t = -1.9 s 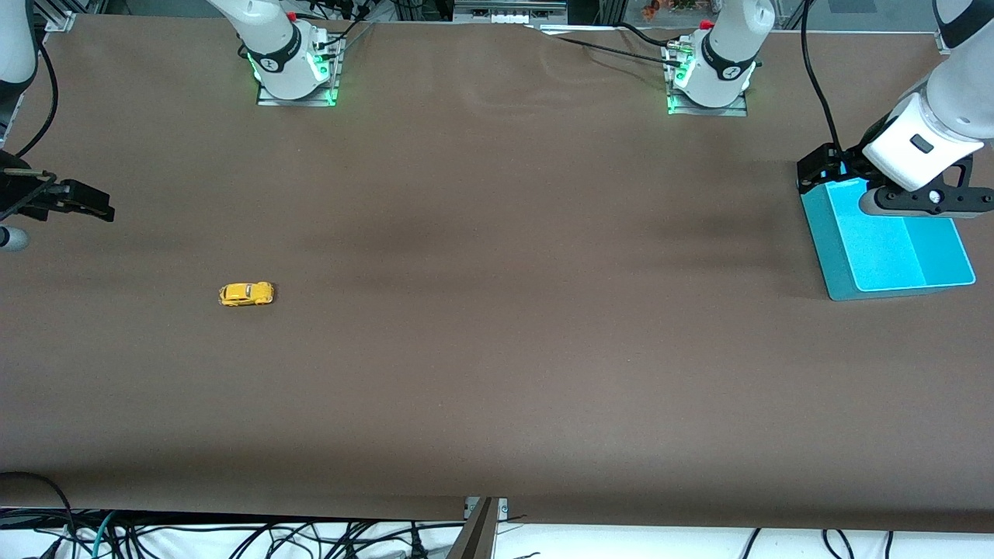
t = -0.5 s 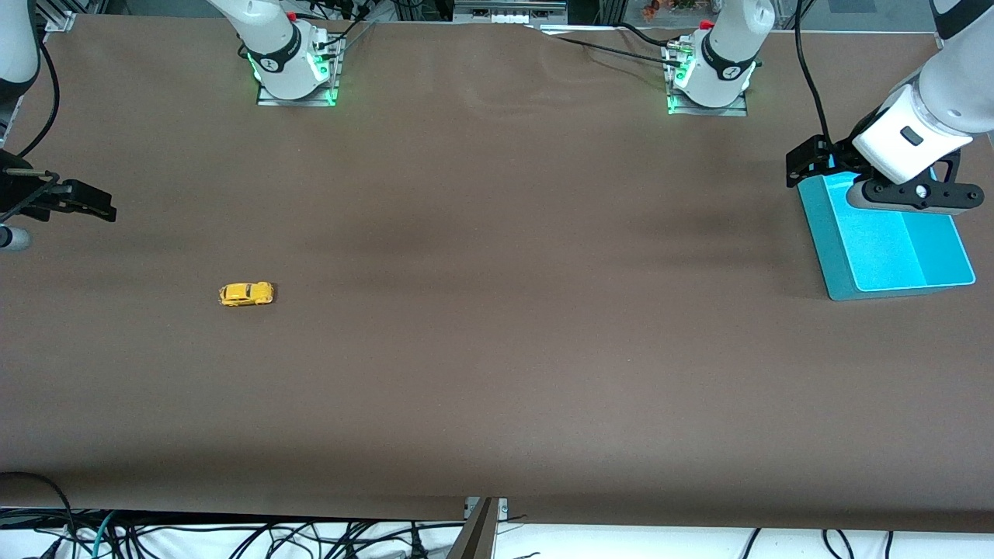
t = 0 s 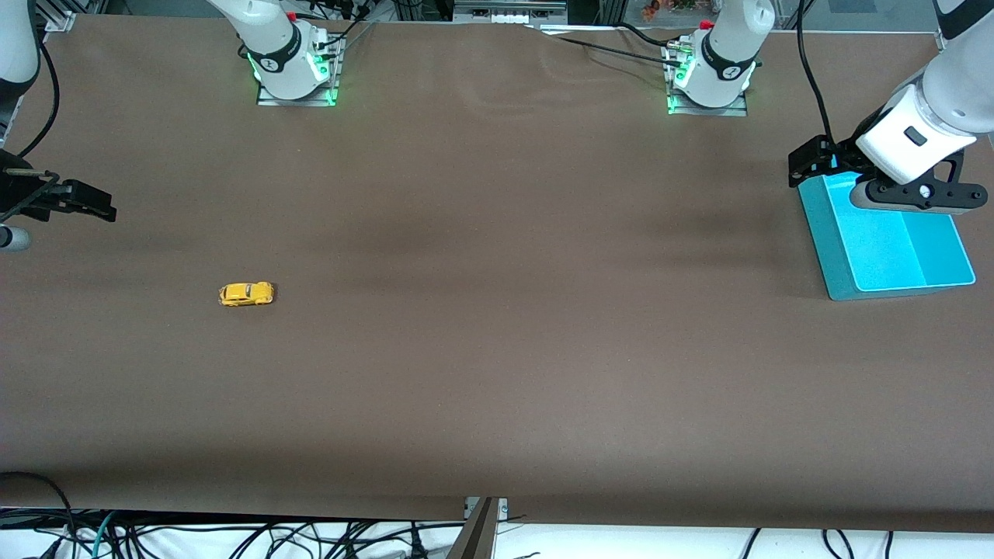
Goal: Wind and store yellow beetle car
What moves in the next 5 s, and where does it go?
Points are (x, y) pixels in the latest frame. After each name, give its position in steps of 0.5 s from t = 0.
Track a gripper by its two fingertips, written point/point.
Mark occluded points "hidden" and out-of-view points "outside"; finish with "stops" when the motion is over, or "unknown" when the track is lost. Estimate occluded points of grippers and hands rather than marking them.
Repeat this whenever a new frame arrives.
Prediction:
robot's right gripper: (50, 215)/(111, 216) (69, 219)/(129, 217) (111, 220)/(169, 214) (126, 226)/(180, 206) (142, 239)/(184, 205) (175, 260)/(199, 217) (207, 274)/(220, 231) (224, 295)/(234, 254) (236, 305)/(244, 266) (229, 307)/(236, 269) (230, 306)/(237, 272)

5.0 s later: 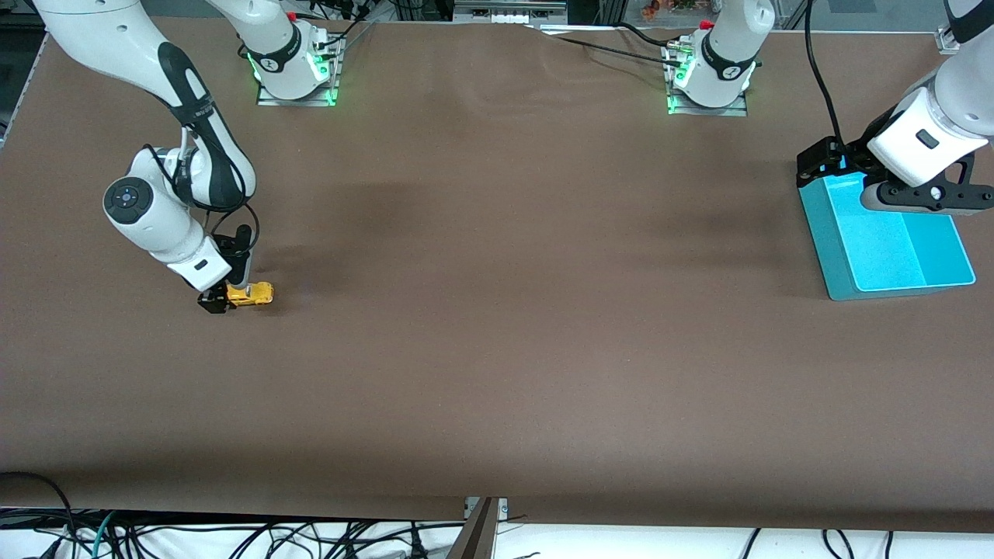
yellow toy beetle car: (247, 293) (247, 293) (245, 293) (216, 293) (171, 292) (179, 291) (270, 292) (493, 297) (679, 300) (727, 300) (775, 301)
robot's left gripper: (801, 180)/(861, 184) (799, 182)/(859, 185) (797, 183)/(857, 187) (797, 183)/(858, 187) (796, 182)/(856, 186) (796, 181)/(856, 185) (796, 180)/(856, 184) (797, 179)/(857, 184) (796, 180)/(856, 185) (788, 189)/(847, 193) (783, 211)/(838, 216)
robot's right gripper: (230, 306)/(237, 271) (234, 299)/(237, 284) (235, 299)/(237, 284) (202, 298)/(206, 283) (148, 296)/(153, 282) (156, 300)/(161, 279) (155, 313)/(162, 275) (149, 318)/(156, 279) (132, 323)/(148, 282) (115, 321)/(143, 279) (99, 313)/(138, 276)

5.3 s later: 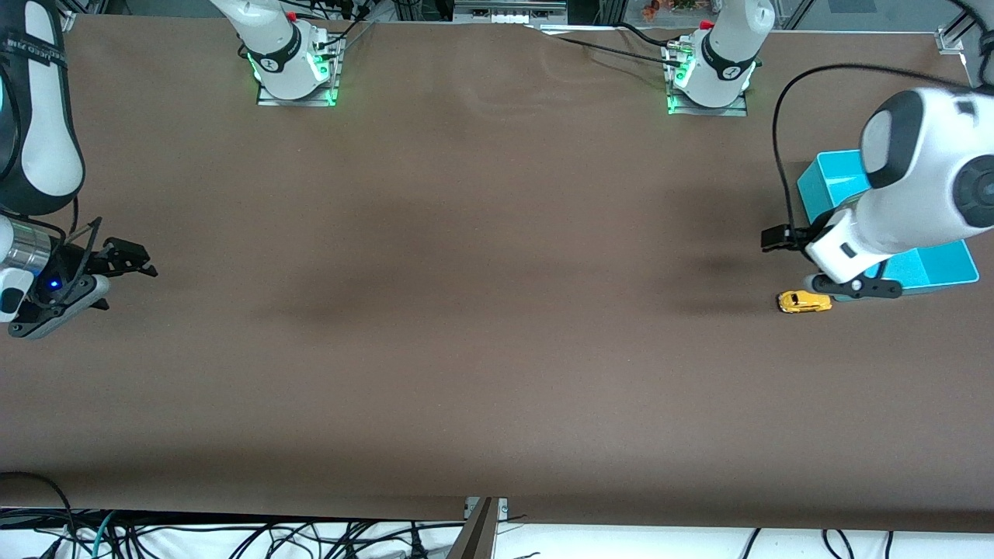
yellow toy beetle car: (805, 301) (805, 301) (805, 301) (805, 301) (805, 301) (805, 301) (811, 275) (858, 232) (889, 197) (867, 194) (857, 200)
robot's left gripper: (766, 245)/(815, 249) (754, 245)/(796, 262) (777, 249)/(807, 281) (802, 266)/(819, 303) (798, 275)/(813, 312) (802, 290)/(809, 306) (810, 267)/(819, 284) (852, 216)/(861, 235) (893, 180)/(900, 198) (867, 185)/(872, 202) (852, 195)/(857, 211)
robot's right gripper: (108, 303)/(152, 272) (123, 281)/(174, 266) (118, 254)/(172, 244) (112, 249)/(169, 237) (73, 244)/(137, 235) (50, 217)/(119, 209) (50, 197)/(116, 192) (48, 194)/(113, 193) (65, 201)/(127, 199) stops

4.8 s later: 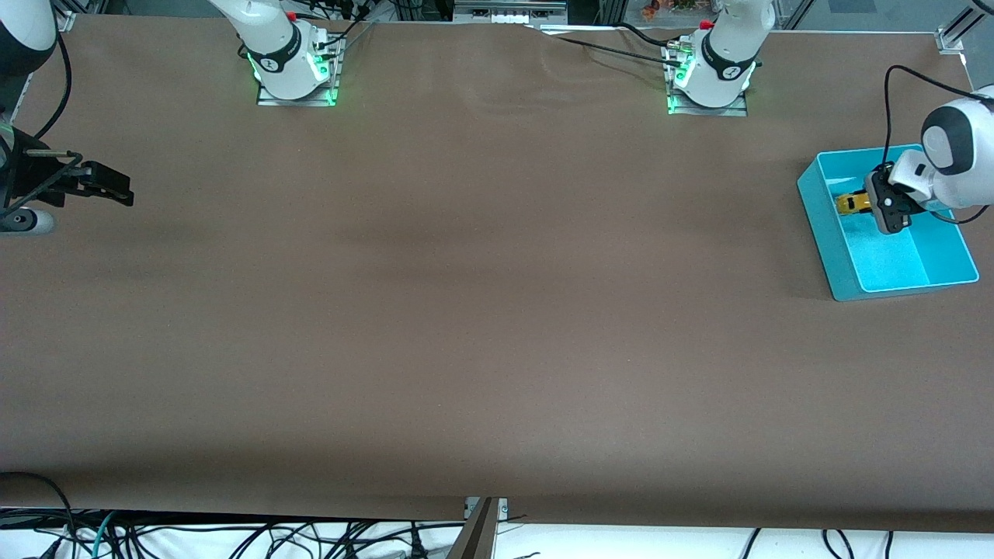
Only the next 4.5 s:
robot's left gripper: (858, 194)/(863, 210) (849, 186)/(855, 206) (850, 174)/(859, 210) (882, 191)/(900, 230) (895, 214)/(932, 253) (852, 202)/(901, 234) (797, 180)/(854, 193) (822, 198)/(883, 209) (819, 197)/(879, 200) (819, 197)/(879, 198)

